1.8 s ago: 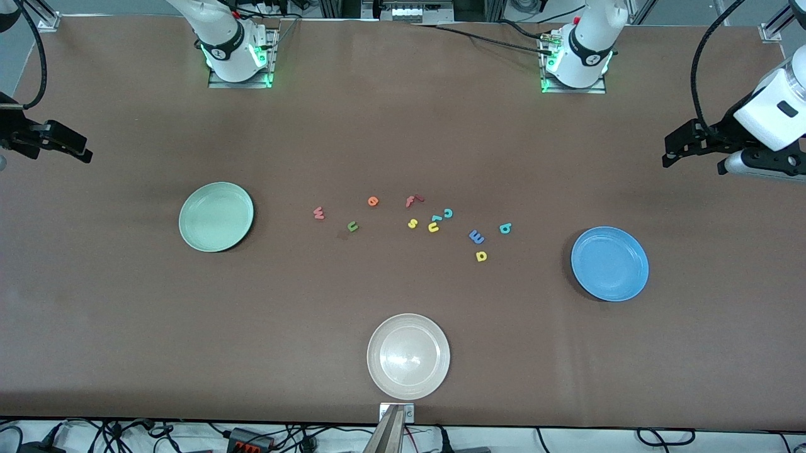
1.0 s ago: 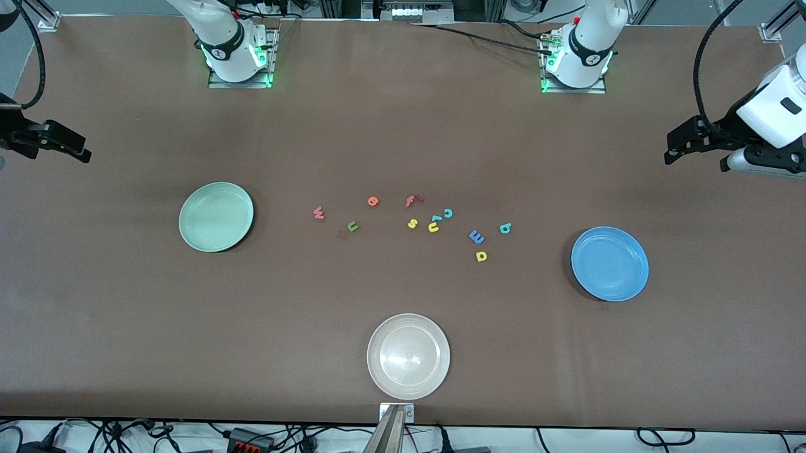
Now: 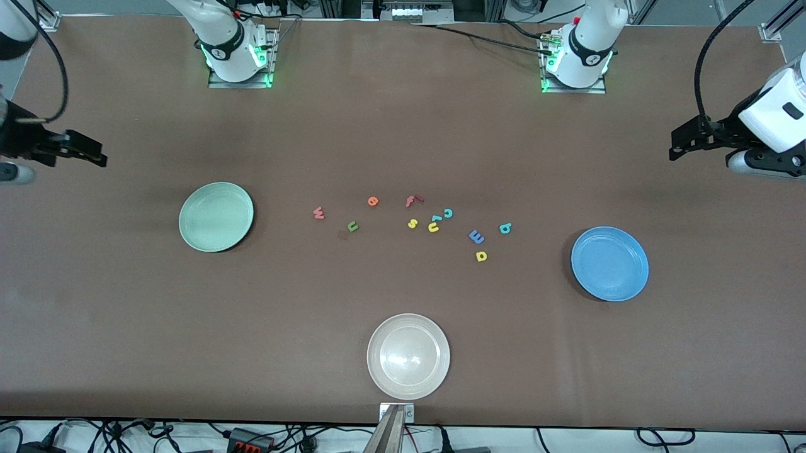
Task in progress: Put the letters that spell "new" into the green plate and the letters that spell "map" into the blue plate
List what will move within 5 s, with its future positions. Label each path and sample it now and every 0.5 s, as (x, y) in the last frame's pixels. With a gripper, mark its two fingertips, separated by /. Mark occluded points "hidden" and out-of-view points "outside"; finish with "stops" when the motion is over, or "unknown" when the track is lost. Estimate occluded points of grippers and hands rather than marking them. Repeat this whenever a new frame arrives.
robot's left gripper: (672, 156)/(723, 161) (661, 166)/(709, 171) (595, 195)/(638, 187) (513, 246)/(544, 228) (478, 243)/(502, 228) (467, 242)/(484, 232) (469, 240)/(476, 235) (503, 241)/(512, 238) (574, 245)/(583, 243) (585, 245)/(598, 245) (553, 245)/(587, 248)
robot's right gripper: (57, 163)/(103, 163) (156, 198)/(197, 191) (241, 219)/(276, 206) (281, 224)/(310, 211) (302, 224)/(325, 215) (309, 220)/(330, 212) (311, 217)/(329, 211) (315, 217)/(323, 214) (255, 225)/(264, 224) (221, 213)/(230, 213) (221, 218)/(230, 218)

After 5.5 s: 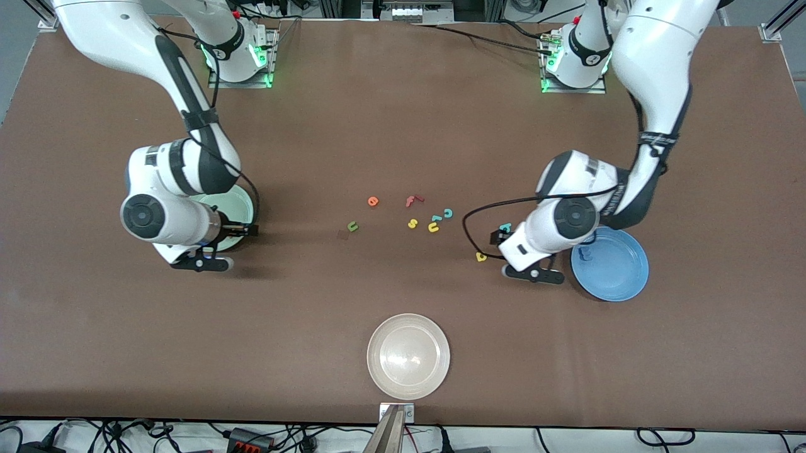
yellow letter a: (481, 255) hidden hidden hidden hidden hidden hidden hidden (596, 243) stops
robot's left gripper: (500, 243)/(535, 247) (474, 257)/(506, 256) (466, 253)/(490, 251) (475, 257)/(487, 256) (495, 262)/(505, 261) (587, 251)/(598, 251) (592, 240)/(602, 241) (580, 240)/(607, 243) (526, 218)/(554, 239) (513, 211)/(527, 241) (500, 216)/(506, 240)
robot's right gripper: (220, 231)/(250, 232) (254, 232)/(288, 231) (315, 237)/(340, 232) (336, 232)/(358, 226) (344, 229)/(365, 222) (348, 229)/(363, 224) (346, 232)/(356, 229) (275, 232)/(286, 231) (225, 207)/(235, 208) (201, 206)/(211, 207) (202, 211)/(218, 213)

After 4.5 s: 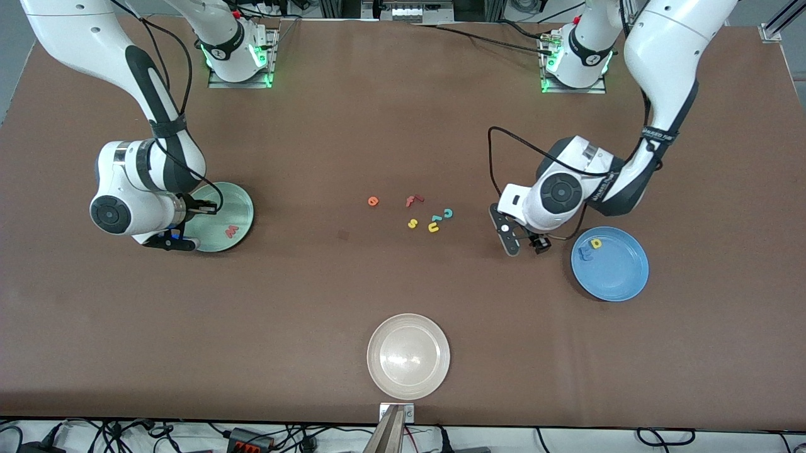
robot's left gripper: (515, 210)/(530, 240) (500, 215)/(507, 241) (501, 224)/(503, 233) (511, 230)/(515, 238) (584, 250)/(593, 256) (598, 249)/(610, 254) (600, 249)/(635, 259) (674, 243)/(723, 248) (694, 226)/(740, 221) (698, 204)/(748, 199) (683, 186)/(731, 186)
robot's right gripper: (201, 205)/(211, 206) (204, 211)/(217, 212) (205, 215)/(240, 215) (279, 207)/(313, 201) (336, 197)/(367, 195) (356, 200)/(384, 196) (359, 202)/(383, 196) (364, 208)/(386, 203) (365, 208)/(385, 203) (372, 207)/(375, 207) (369, 208)/(373, 207)

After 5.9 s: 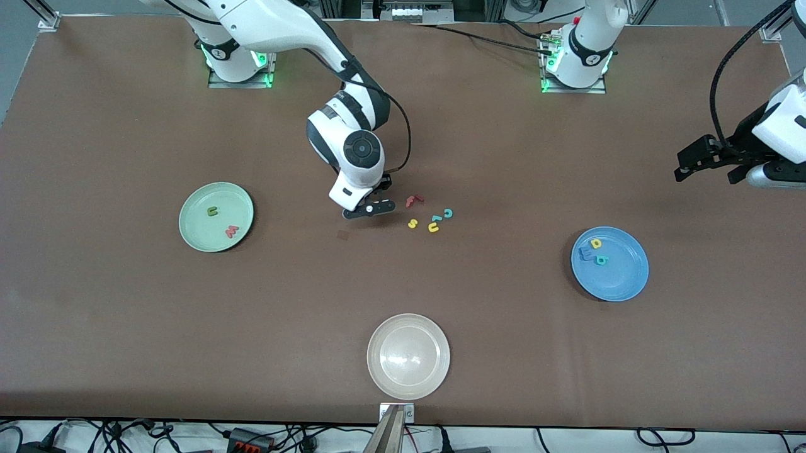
robot's right gripper: (352, 195)/(373, 191) (349, 192)/(376, 188) (349, 190)/(375, 187) (350, 189)/(373, 186) (355, 188)/(365, 187) (310, 198)/(321, 198) (222, 210)/(232, 211) (221, 204)/(231, 205) (196, 208)/(221, 211) (117, 222)/(157, 228) (44, 216)/(90, 224)

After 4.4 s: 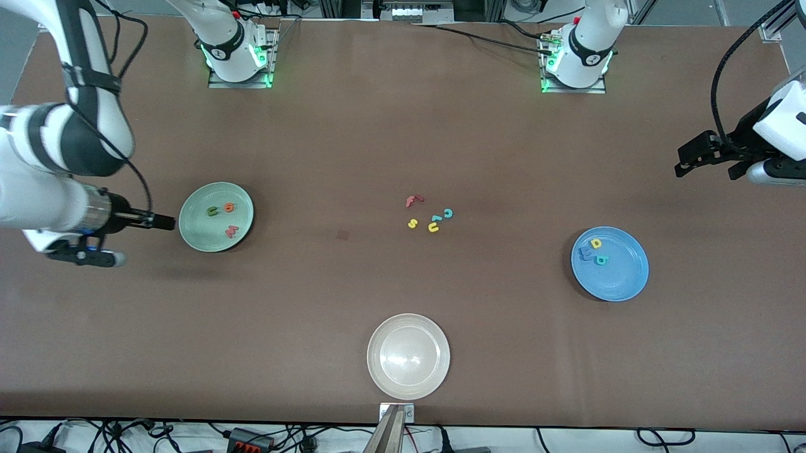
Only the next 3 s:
robot's right gripper: (136, 219)/(174, 225) (65, 221)/(109, 229) outside/(40, 200) (8, 182)/(57, 187) (17, 167)/(65, 171) stops

